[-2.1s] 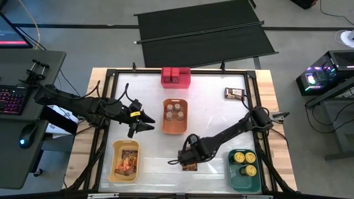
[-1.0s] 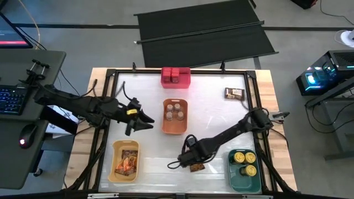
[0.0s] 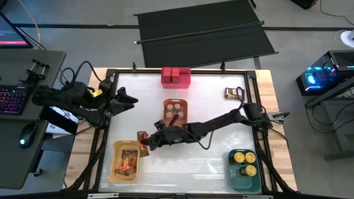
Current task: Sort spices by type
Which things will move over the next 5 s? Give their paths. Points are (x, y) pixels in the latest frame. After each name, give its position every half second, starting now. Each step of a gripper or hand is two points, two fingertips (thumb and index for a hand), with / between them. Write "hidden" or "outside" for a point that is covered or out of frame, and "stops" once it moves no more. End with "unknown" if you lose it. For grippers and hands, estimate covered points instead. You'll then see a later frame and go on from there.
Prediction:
orange-brown spice packet: (143, 144) (125, 146) (127, 152) (126, 154) (124, 153) (126, 155) stops
robot's left gripper: (138, 101)/(134, 105) (138, 100)/(134, 104) (138, 98)/(135, 103) (138, 96)/(135, 100) (138, 94)/(136, 98) (138, 94)/(136, 98) (134, 93)/(130, 97) (129, 92)/(126, 98) (131, 92)/(128, 97) (139, 78)/(140, 81) (148, 79)/(149, 82)
robot's right gripper: (142, 142)/(142, 141) (123, 145)/(123, 144) (126, 150)/(126, 150) (125, 157)/(127, 155) (123, 162)/(129, 159) (121, 158)/(126, 156) (128, 155)/(133, 148) (168, 127)/(174, 117) (217, 115)/(225, 108) (228, 94)/(235, 100) (234, 92)/(238, 100)

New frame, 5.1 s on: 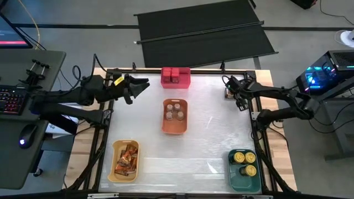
dark spice packet with white label: (235, 94) (233, 92) (233, 93) (227, 91) (192, 93) (142, 151) (136, 153) (131, 154) (126, 156) stops
black fabric divider screen: (202, 33) (202, 33) (202, 33) (202, 33) (202, 33) (202, 33) (218, 26) (233, 19) (247, 13) (255, 14) (258, 14)
human hand (passer-by) on the right: outside outside outside outside (133, 21)/(131, 25) (139, 40)/(137, 43) outside outside outside outside outside
robot's left gripper: (149, 80)/(150, 83) (151, 85)/(151, 89) (151, 85)/(151, 89) (141, 73)/(140, 77) (135, 76)/(132, 79) (140, 76)/(137, 78) (141, 76)/(139, 77) (141, 76)/(139, 78) (142, 76)/(139, 77) (143, 81)/(141, 84) (142, 88)/(139, 94)
robot's right gripper: (233, 93)/(237, 101) (232, 90)/(235, 99) (232, 97)/(234, 99) (229, 93)/(229, 93) (196, 94)/(196, 94) (146, 148)/(146, 148) (129, 155)/(129, 155) (127, 158)/(130, 155) (130, 165)/(132, 157) (175, 137)/(175, 134) (220, 131)/(220, 131)

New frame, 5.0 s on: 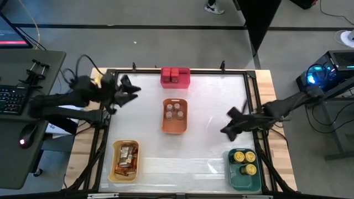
black fabric divider screen: (258, 14) (258, 13) (250, 9) (244, 9) stops
robot's left gripper: (142, 88)/(139, 94) (141, 103)/(141, 103) (144, 108)/(144, 108) (144, 109)/(144, 109) (144, 109)/(144, 109) (144, 109)/(144, 109) (144, 109)/(144, 109) (144, 109)/(144, 109) (146, 110)/(146, 110) (141, 109)/(141, 109) (140, 110)/(140, 110)
robot's right gripper: (220, 131)/(220, 131) (216, 121)/(216, 121) (218, 124)/(218, 124) (232, 124)/(232, 124) (225, 120)/(225, 120) (222, 115)/(222, 115) (218, 118)/(218, 118) (220, 117)/(220, 117) stops

